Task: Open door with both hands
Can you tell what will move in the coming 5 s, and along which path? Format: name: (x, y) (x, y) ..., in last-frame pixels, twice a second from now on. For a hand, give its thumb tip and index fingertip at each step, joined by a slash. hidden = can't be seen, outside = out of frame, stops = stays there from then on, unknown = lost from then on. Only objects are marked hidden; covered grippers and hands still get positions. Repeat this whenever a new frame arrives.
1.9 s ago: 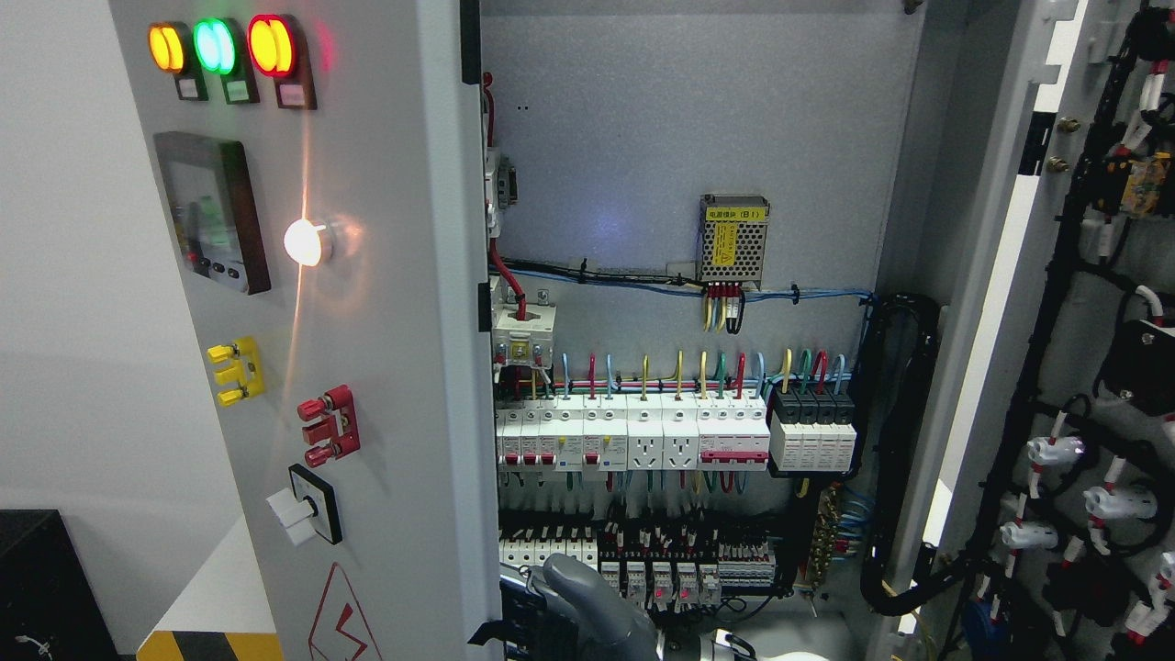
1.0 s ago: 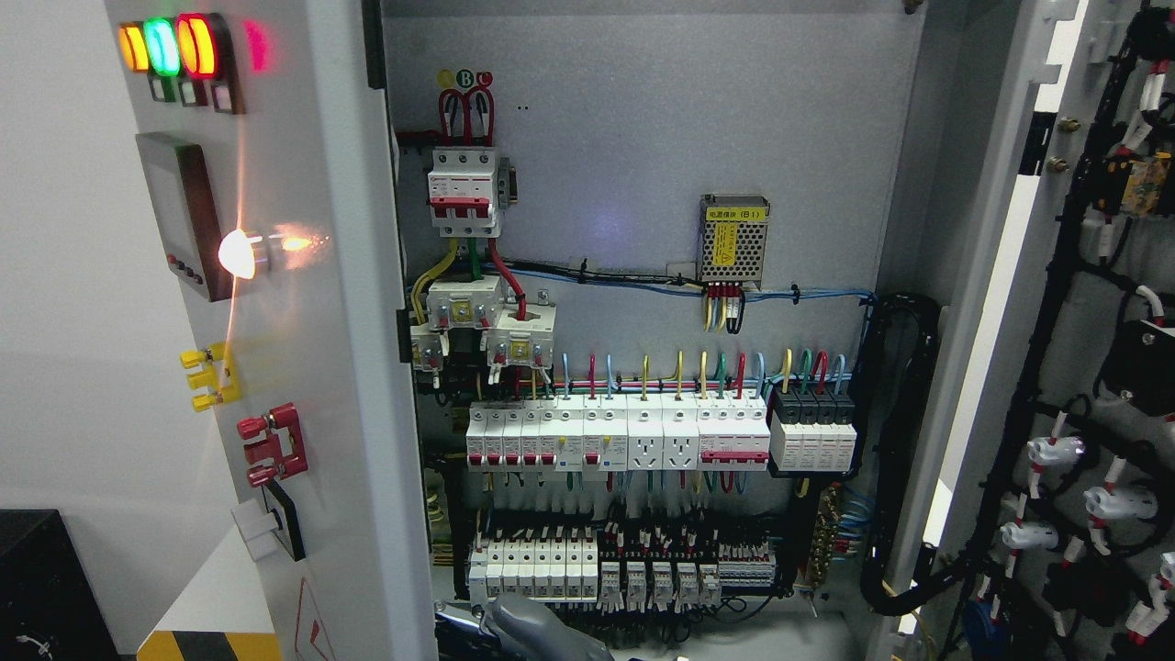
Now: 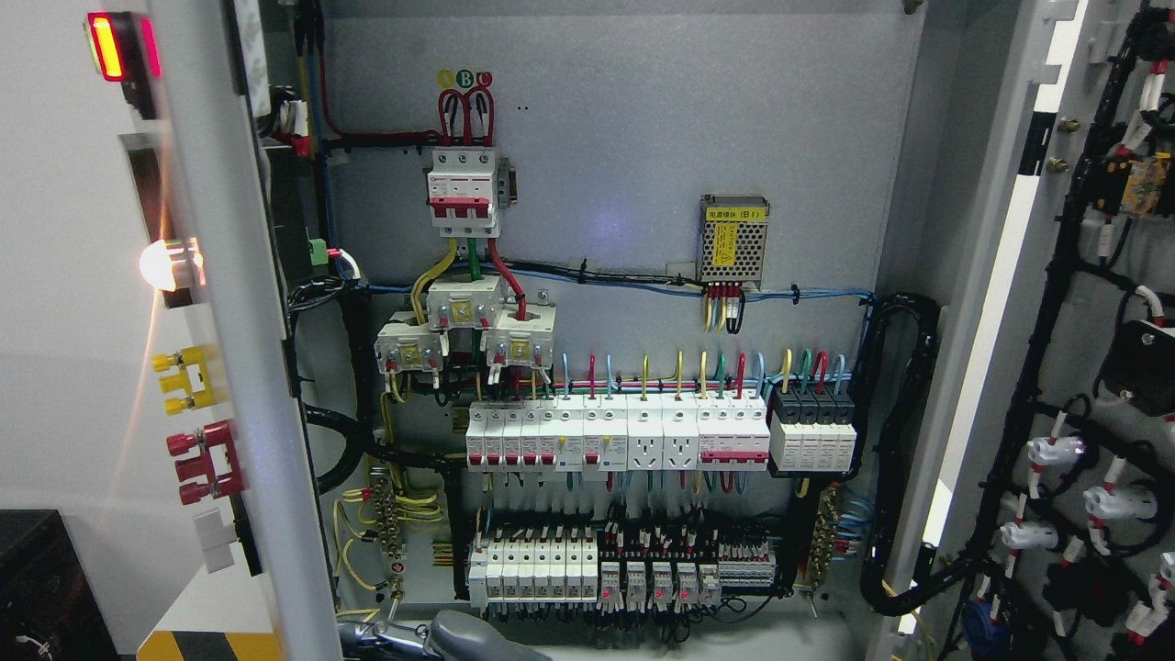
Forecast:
grey cabinet door with indicator lamps and meter: (224, 327) (181, 329) (139, 332) (110, 338) stops
right robot hand: (437, 622)/(316, 632) (394, 630)/(259, 645) (352, 635)/(209, 656) (307, 641)/(184, 659) (277, 643)/(162, 659) outside outside (307, 631)/(195, 653) (403, 598)/(284, 620) (525, 592)/(410, 585) (634, 615)/(523, 578)

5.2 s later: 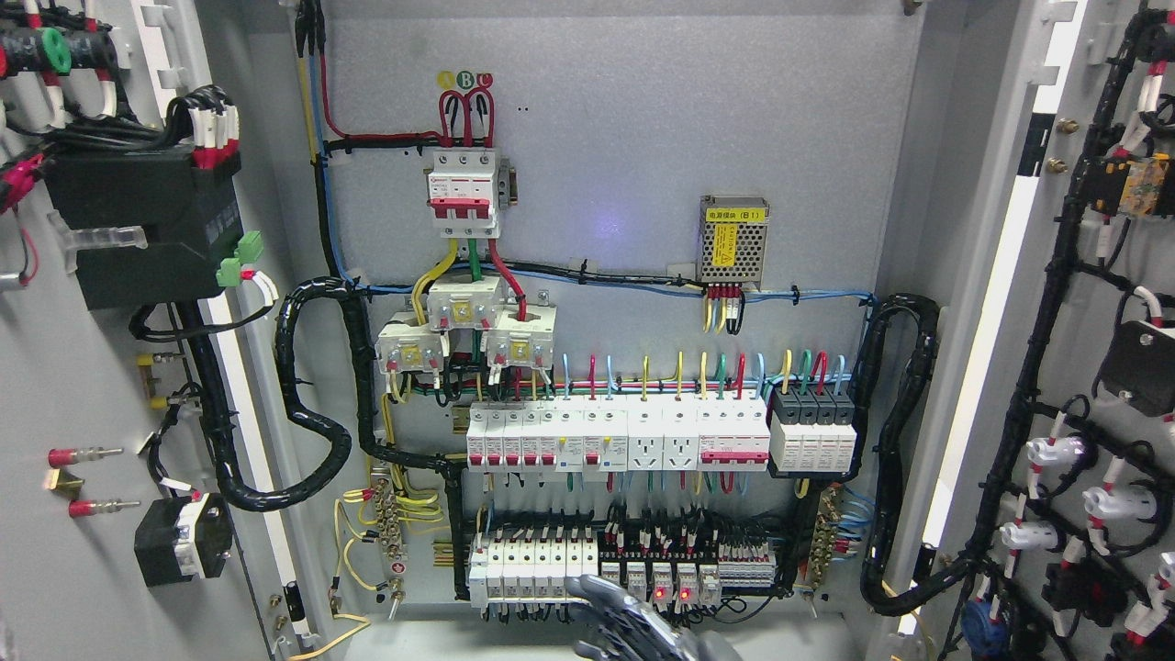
left robot hand: outside outside outside outside outside outside outside outside (152, 659)/(197, 645) (58, 659)/(107, 638) (9, 659)/(62, 637)
right robot hand: (676, 633)/(567, 584) (738, 641)/(653, 595) (793, 646)/(718, 613) (869, 640)/(795, 599) (929, 643)/(857, 600) (971, 636)/(904, 594) (1014, 629)/(950, 589) (1056, 628)/(993, 591) (1104, 629)/(1044, 596) (1145, 628)/(1091, 597) (1168, 628)/(1118, 599)

